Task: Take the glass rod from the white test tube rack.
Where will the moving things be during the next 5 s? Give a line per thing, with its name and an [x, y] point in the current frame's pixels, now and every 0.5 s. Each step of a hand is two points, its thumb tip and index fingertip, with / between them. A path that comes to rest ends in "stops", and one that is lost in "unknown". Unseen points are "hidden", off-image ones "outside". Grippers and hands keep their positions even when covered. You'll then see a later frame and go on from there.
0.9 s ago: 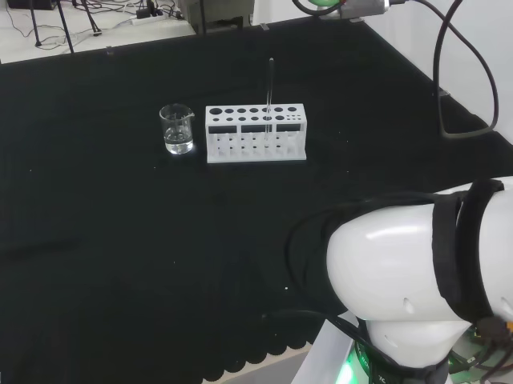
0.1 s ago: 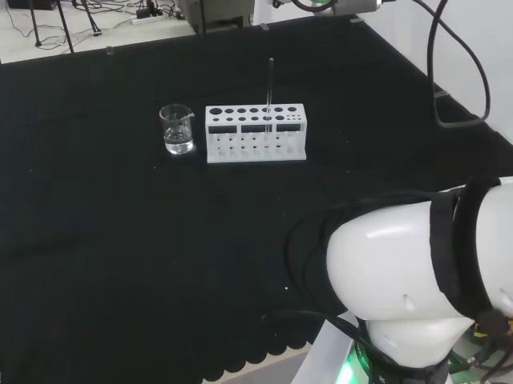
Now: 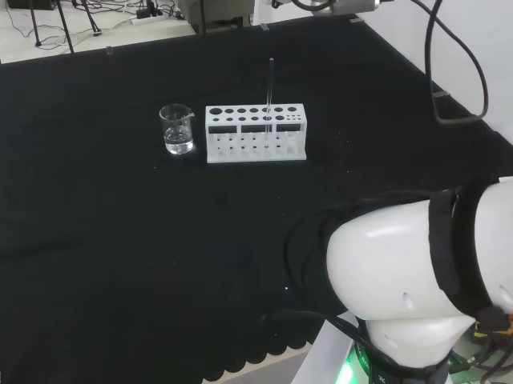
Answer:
white robot hand: outside outside outside [265, 13]/[256, 10] [266, 27]/[256, 24] [266, 41]/[256, 37] [266, 56]/[256, 52] [267, 71]/[259, 67] [270, 73]/[261, 69] [270, 75]/[261, 72] [275, 75]/[266, 75]

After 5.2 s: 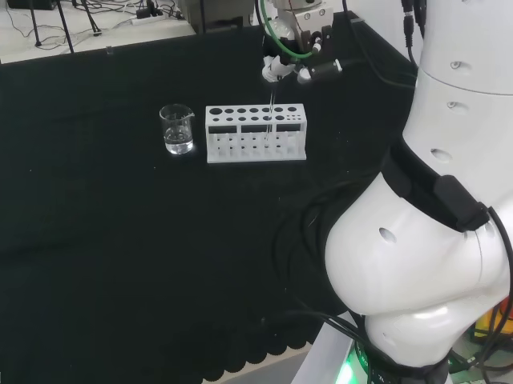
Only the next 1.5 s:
clear glass rod: [272, 103] [267, 91] [265, 71] [267, 62]
white robot hand: [278, 74]/[270, 76] [272, 67]/[264, 67] [269, 49]/[258, 46] [271, 38]/[261, 35]

